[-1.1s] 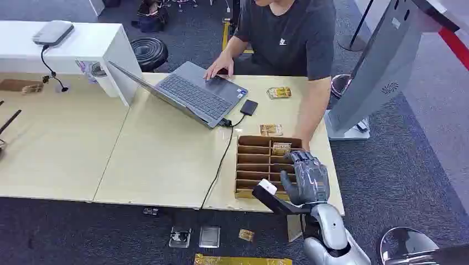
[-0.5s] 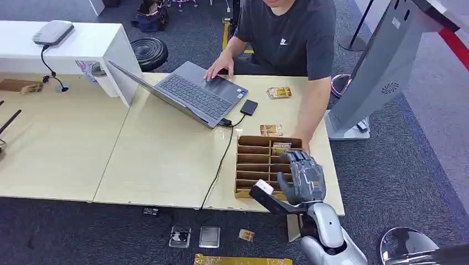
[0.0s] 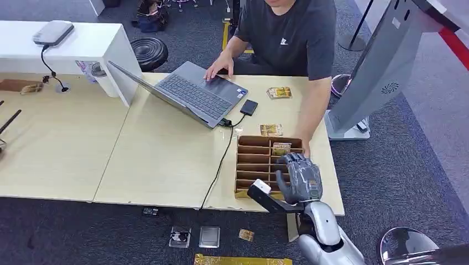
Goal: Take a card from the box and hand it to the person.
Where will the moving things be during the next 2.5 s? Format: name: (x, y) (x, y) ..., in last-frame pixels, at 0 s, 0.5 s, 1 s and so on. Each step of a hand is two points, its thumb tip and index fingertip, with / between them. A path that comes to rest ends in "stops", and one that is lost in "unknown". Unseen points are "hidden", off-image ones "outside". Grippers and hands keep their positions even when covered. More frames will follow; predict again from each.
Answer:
yellow printed card: (281, 149) (281, 149) (281, 149) (281, 148) (281, 146) (259, 125)
gray robot hand: (278, 172)/(278, 160) (279, 165)/(277, 160) (280, 159)/(277, 155) (280, 153)/(278, 150) (279, 146)/(278, 143) (266, 130)/(263, 124)
human hand on the right: (295, 145)/(307, 159) (295, 145)/(307, 159) (295, 145)/(307, 158) (289, 138)/(305, 151) (273, 119)/(303, 136) (248, 119)/(267, 130)

